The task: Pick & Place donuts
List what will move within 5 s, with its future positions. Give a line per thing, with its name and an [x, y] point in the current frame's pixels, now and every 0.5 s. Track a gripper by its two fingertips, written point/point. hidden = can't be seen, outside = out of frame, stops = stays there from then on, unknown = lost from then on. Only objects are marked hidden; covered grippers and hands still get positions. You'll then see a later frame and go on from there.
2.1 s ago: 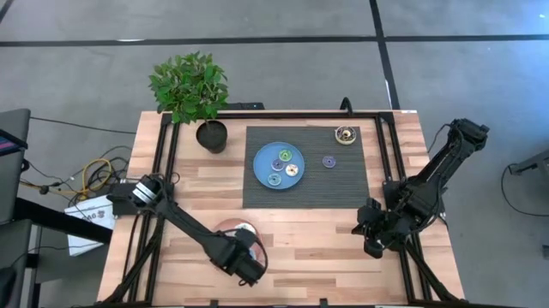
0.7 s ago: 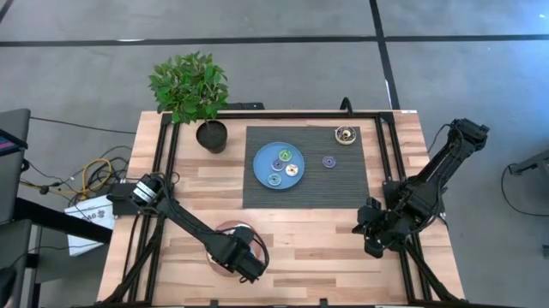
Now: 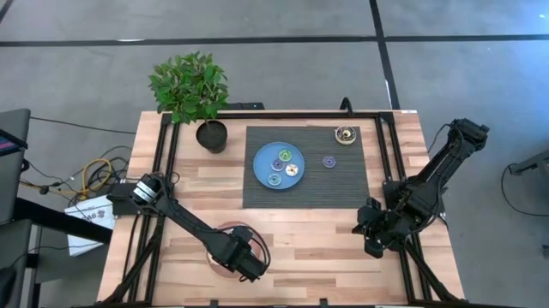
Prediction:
robot's left gripper: [227, 250]/[238, 259] [227, 247]/[239, 256] [234, 238]/[246, 246] [233, 242]/[244, 251] [232, 232]/[244, 241] [247, 214]/[250, 219] [255, 211]/[255, 211] [230, 201]/[230, 201] [225, 193]/[225, 193] [225, 180]/[225, 180] [228, 182]/[228, 182]
robot's right gripper: [353, 232]/[353, 232] [353, 231]/[353, 231] [352, 232]/[352, 232] [353, 231]/[353, 231] [353, 231]/[353, 231] [349, 228]/[349, 228] [336, 216]/[336, 216] [320, 190]/[320, 190] [313, 155]/[319, 151] [315, 140]/[325, 132] [311, 145]/[321, 136]

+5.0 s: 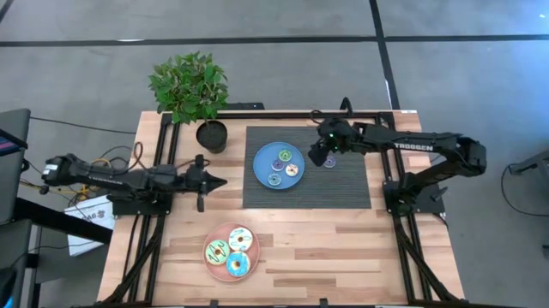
robot's left gripper: [228, 182]/[228, 182] [218, 182]/[218, 182] [216, 186]/[216, 186] stops
robot's right gripper: [311, 145]/[321, 136] [320, 142]/[330, 133] [328, 150]/[339, 144] [326, 161]/[337, 155] [325, 160]/[336, 155] [322, 163]/[333, 157] [322, 163]/[333, 158] [322, 163]/[333, 158] [322, 163]/[333, 157] [320, 162]/[331, 156] [315, 158]/[326, 153]

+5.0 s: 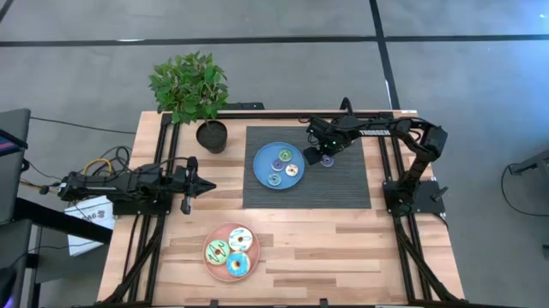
small purple donut: [327, 161] [327, 161] [327, 162] [328, 163] [329, 163] [329, 163] [329, 163] [322, 162] [290, 154] [271, 156] [267, 157]
robot's right gripper: [315, 158]/[326, 153] [315, 158]/[326, 154] [315, 159]/[326, 154] [322, 163]/[334, 159] [322, 165]/[333, 161] [322, 165]/[333, 161] [323, 165]/[332, 161] [316, 164]/[323, 162] [281, 150]/[286, 147] [259, 154]/[264, 151] [259, 157]/[265, 153]

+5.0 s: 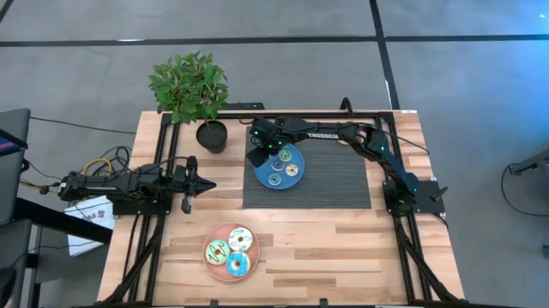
chocolate sprinkled donut: [346, 135] [346, 135] [346, 135] hidden [346, 135] [346, 135] [346, 135] [343, 133] [330, 137] [291, 187] [244, 233]
robot's right gripper: [259, 157]/[265, 153] [260, 159]/[269, 153] [269, 143]/[278, 137] [307, 151]/[316, 146] [333, 138]/[344, 135] [337, 140]/[346, 134] [335, 143]/[343, 136] [336, 140]/[341, 136] [325, 139]/[329, 135] [290, 200]/[291, 193] [249, 252]/[250, 244]

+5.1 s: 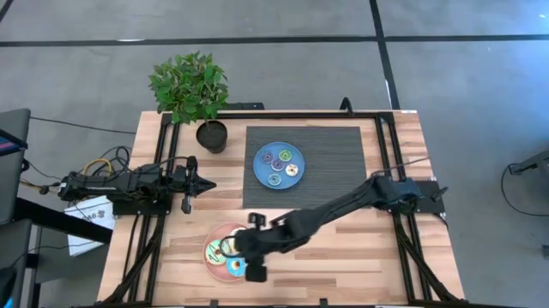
chocolate sprinkled donut: [235, 242] [231, 247] hidden hidden [230, 251] [230, 251] [228, 253] stops
robot's right gripper: [242, 255]/[243, 248] [232, 257]/[232, 249] [233, 261]/[232, 254] [234, 262]/[233, 255] [231, 263]/[230, 252] [232, 268]/[231, 250] [230, 270]/[229, 251] [236, 266]/[235, 248] [255, 240]/[254, 220] [283, 237]/[281, 230] [313, 227]/[313, 227]

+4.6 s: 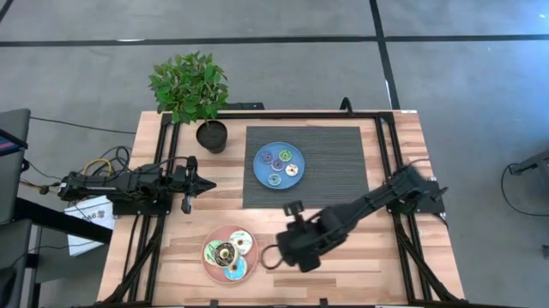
robot's right gripper: [288, 236]/[287, 234] [319, 223]/[319, 223] [343, 207]/[343, 207] [343, 202]/[343, 202] [343, 185]/[343, 185] stops

